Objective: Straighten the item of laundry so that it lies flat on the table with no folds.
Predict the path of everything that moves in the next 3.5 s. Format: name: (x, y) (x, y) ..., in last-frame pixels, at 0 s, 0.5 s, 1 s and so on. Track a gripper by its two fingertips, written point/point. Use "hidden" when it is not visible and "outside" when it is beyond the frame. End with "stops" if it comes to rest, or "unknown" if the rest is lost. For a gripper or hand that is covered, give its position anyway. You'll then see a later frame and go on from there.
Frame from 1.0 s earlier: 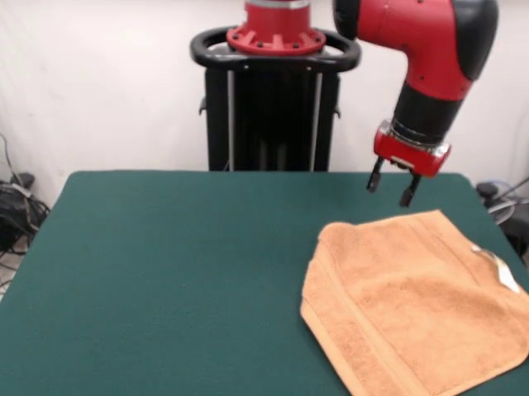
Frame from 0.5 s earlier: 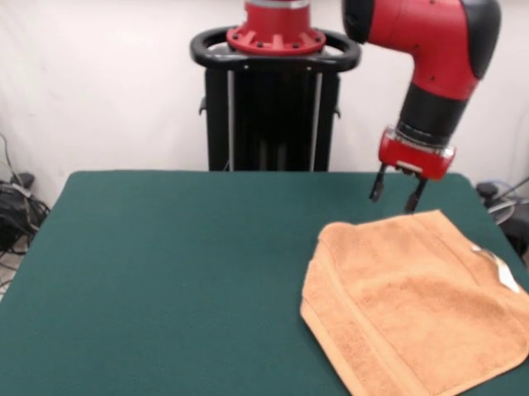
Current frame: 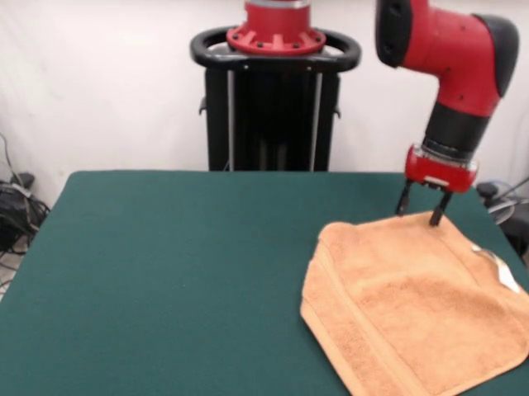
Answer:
orange towel: (415, 307) (415, 308) (416, 308) (418, 306) (423, 301) (427, 296) (433, 288) (450, 264)
gripper: (431, 222)/(408, 216) (432, 228)/(417, 223) (430, 227)/(430, 227) (435, 224)/(435, 224) (455, 221)/(455, 221) (462, 220)/(462, 220) (481, 217)/(481, 217) (520, 191)/(520, 191)

